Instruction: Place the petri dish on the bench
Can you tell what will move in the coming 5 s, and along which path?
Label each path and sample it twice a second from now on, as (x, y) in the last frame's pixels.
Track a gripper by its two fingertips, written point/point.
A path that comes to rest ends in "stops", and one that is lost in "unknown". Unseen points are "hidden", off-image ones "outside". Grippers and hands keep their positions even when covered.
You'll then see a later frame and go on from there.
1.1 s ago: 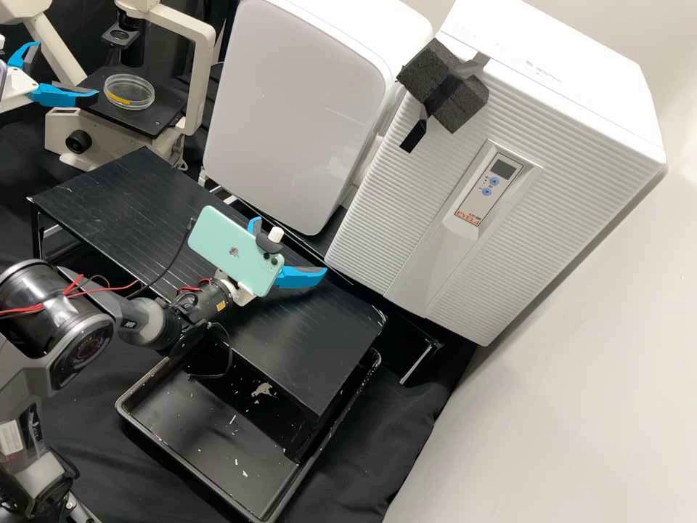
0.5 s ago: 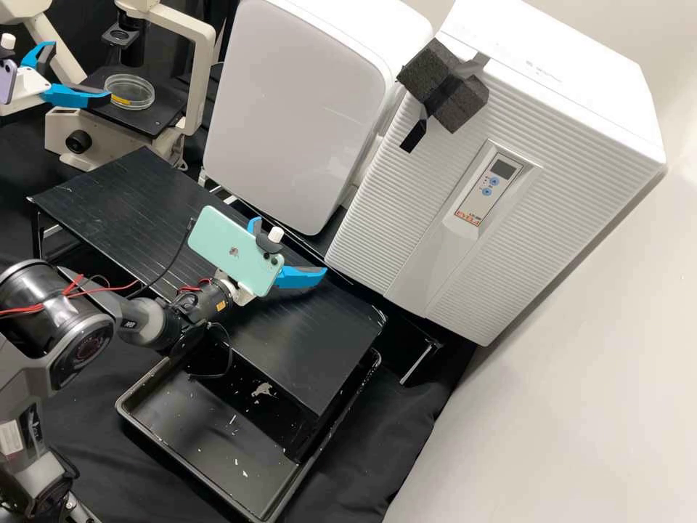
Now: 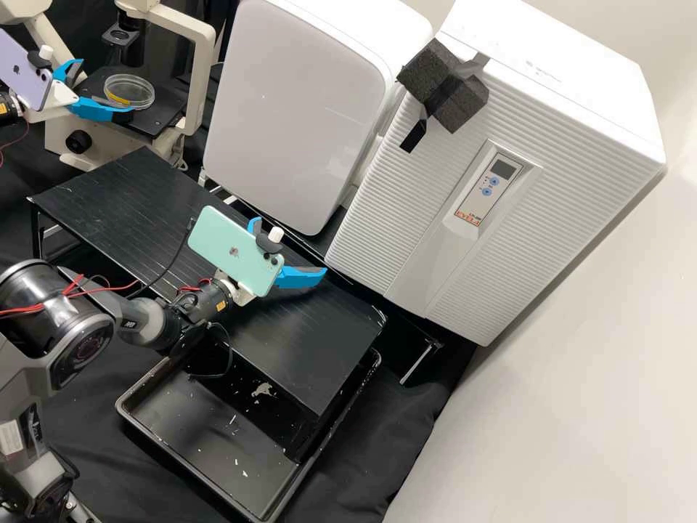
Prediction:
clear petri dish: (130, 92) (130, 92) (130, 92) (130, 90) (127, 87) (127, 85) (127, 86) (116, 93) (103, 86) (111, 97) (134, 130)
left gripper: (135, 108)/(85, 60) (142, 105)/(89, 59) (148, 104)/(94, 61) (147, 100)/(94, 61) (144, 97)/(103, 64) (141, 94)/(108, 66) (139, 95)/(108, 68) (128, 102)/(98, 74) (115, 93)/(85, 66) (121, 104)/(95, 75) (139, 140)/(123, 106)

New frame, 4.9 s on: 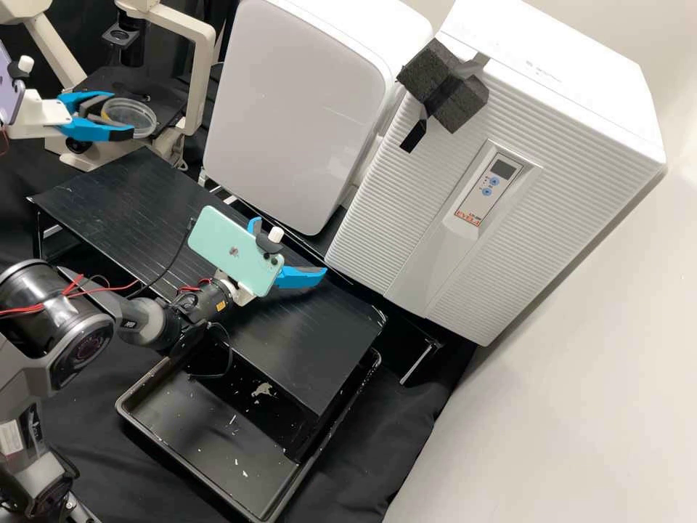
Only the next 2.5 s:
clear petri dish: (127, 118) (162, 178) (186, 221) (203, 241) stops
left gripper: (135, 127)/(114, 95) (156, 191)/(159, 151) (176, 231)/(191, 192) (193, 251)/(210, 215) (194, 254)/(210, 218) (190, 258)/(211, 217)

